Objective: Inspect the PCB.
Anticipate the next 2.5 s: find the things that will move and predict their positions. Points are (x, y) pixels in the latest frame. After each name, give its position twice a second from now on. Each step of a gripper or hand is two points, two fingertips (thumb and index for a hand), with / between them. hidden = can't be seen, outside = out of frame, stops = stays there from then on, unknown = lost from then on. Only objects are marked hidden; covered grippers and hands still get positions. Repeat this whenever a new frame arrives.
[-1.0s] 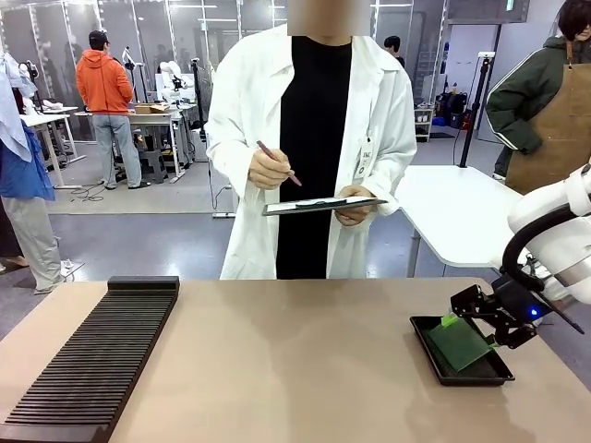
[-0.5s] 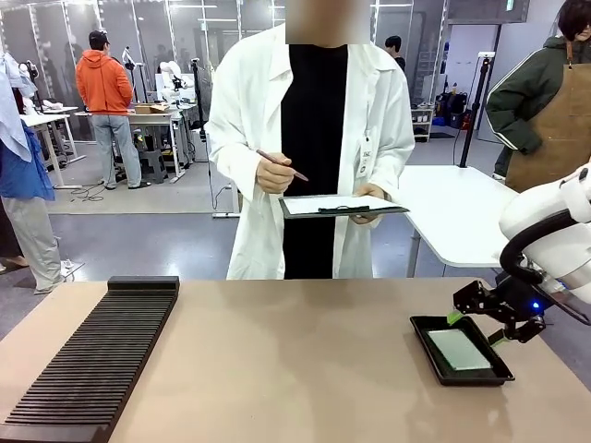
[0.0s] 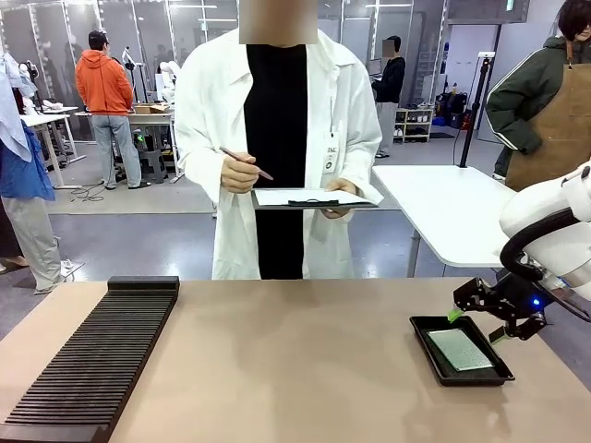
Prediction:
clipboard with paper: (310, 198) (285, 204) (295, 201) (300, 196) stops
pink pen: (247, 163) (236, 163) (266, 174) (282, 180) stops
hand on the left: (254, 160)/(258, 171) (244, 160)/(249, 171) (283, 174)/(280, 181) (304, 188)/(291, 191) (302, 188)/(297, 191) (300, 188)/(303, 190)
hand on the right: (328, 188)/(322, 209) (314, 189)/(311, 211) (324, 190)/(322, 210) stops
robot's right gripper: (489, 340)/(451, 319) (489, 340)/(452, 318) (489, 340)/(452, 318) (515, 324)/(482, 291) outside outside

